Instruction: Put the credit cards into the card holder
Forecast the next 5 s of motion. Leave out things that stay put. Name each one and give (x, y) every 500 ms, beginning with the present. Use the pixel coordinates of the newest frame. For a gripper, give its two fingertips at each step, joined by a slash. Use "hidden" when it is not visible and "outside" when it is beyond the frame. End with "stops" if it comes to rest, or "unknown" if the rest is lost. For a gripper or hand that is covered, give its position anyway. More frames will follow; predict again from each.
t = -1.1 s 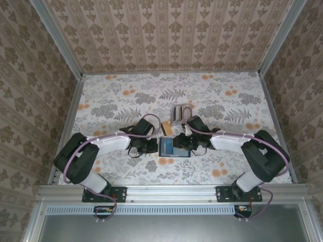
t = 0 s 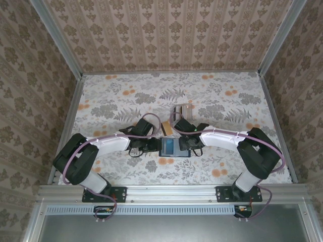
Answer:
robot's left gripper: (155, 149)/(160, 148) (155, 148)/(160, 148) (156, 148)/(162, 148) (159, 145)/(164, 144) (173, 145)/(177, 145) (174, 145)/(179, 145) (173, 146)/(179, 145) (171, 147)/(173, 147) (174, 149)/(174, 149) (171, 149)/(171, 149) (170, 149)/(170, 149)
robot's right gripper: (184, 145)/(193, 144) (192, 144)/(197, 144) (189, 146)/(190, 146) (181, 144)/(182, 144) (183, 143)/(184, 143) (186, 142)/(187, 142) (186, 142)/(186, 142) (186, 142)/(186, 142) (180, 143)/(180, 143) (178, 143)/(178, 143) (177, 144)/(177, 144)

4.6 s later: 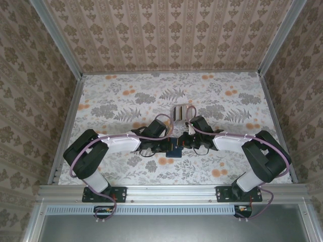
robot's left gripper: (170, 149)/(170, 149) (170, 149)/(170, 148) (170, 149)/(170, 149) (170, 149)/(170, 149) (170, 149)/(170, 149) (161, 137)/(164, 136) (128, 117)/(147, 123) (100, 117)/(118, 120) (101, 118)/(118, 119) (99, 115)/(116, 116) (100, 115)/(117, 116)
robot's right gripper: (178, 143)/(178, 143) (177, 144)/(177, 144) (176, 145)/(176, 145) (175, 145)/(175, 146) (174, 145)/(175, 145) (176, 136)/(183, 136) (197, 121)/(215, 115) (213, 118)/(232, 116) (217, 118)/(234, 117) (218, 110)/(236, 111) (218, 111)/(235, 112)

